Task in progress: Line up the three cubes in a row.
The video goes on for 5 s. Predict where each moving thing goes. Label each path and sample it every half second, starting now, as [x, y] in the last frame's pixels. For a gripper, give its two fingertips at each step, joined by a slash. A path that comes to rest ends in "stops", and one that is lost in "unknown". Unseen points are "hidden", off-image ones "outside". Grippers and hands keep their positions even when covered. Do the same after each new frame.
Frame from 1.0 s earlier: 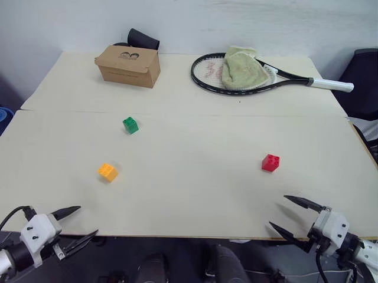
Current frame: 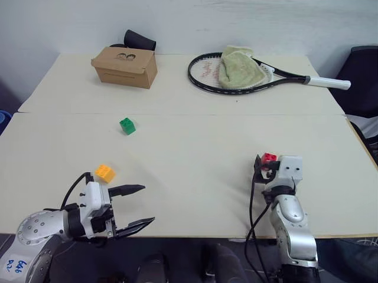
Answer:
red toy block: [268, 162] [241, 155] [228, 178] [224, 182] stops
green toy block: [128, 126] [128, 126] [130, 126] [127, 126] [132, 124] [128, 124] [126, 124] [127, 122] [175, 166] [191, 179] [191, 180]
left gripper: [145, 187]/[155, 218] [146, 183]/[157, 213] [143, 185]/[155, 214] [116, 187]/[133, 214] [34, 202]/[63, 209] [92, 138]/[112, 149] [122, 121]/[136, 131] [123, 118]/[130, 123] [175, 157]/[174, 170] [191, 171]/[193, 183] [181, 150]/[184, 174]
right gripper: [278, 158]/[258, 154] [244, 146]/[234, 157] [224, 169]/[224, 183] [224, 156]/[226, 185] [242, 154]/[237, 184] [253, 137]/[239, 163] [272, 136]/[250, 160] [273, 143]/[252, 167] [266, 162]/[254, 191] [255, 159]/[246, 190] [254, 154]/[245, 186]

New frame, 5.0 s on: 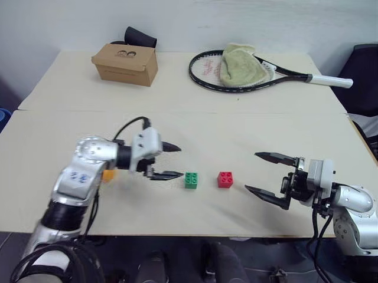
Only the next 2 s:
yellow toy block: [106, 172] [104, 173] [105, 172] [110, 170] [158, 182]
left gripper: [181, 150]/[184, 174] [31, 185]/[59, 200] [78, 163]/[100, 176] [109, 163]/[121, 173] [167, 177]/[164, 190]
right gripper: [254, 154]/[245, 186] [228, 161]/[224, 196] [226, 163]/[224, 199] [233, 163]/[228, 197] [240, 172]/[236, 205]

